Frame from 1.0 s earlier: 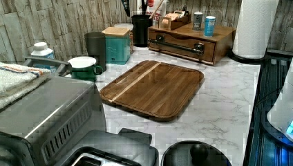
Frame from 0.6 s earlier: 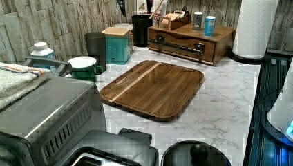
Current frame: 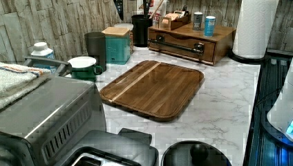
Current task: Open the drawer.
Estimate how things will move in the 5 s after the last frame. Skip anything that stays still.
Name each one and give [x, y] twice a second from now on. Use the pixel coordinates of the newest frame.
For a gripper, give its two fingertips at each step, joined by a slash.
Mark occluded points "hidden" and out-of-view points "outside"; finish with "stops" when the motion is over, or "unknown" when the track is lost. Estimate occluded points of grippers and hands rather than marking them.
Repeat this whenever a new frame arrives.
black robot gripper: [122, 20]/[146, 17] [133, 24]/[152, 20] [144, 25]/[159, 21] [152, 26]/[164, 22] [156, 30]/[168, 25] [159, 40]/[170, 33] [161, 46]/[172, 38] [162, 49]/[173, 42] [163, 54]/[174, 46] [165, 59]/[175, 51] [162, 63]/[173, 55]

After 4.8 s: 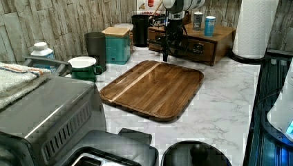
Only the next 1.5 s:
wooden drawer with black handle: [190, 41] [184, 45] [178, 48] [173, 51]
black robot gripper: [165, 62]/[176, 53] [158, 66]/[169, 57] [151, 70]/[163, 61] [145, 73]/[157, 64]

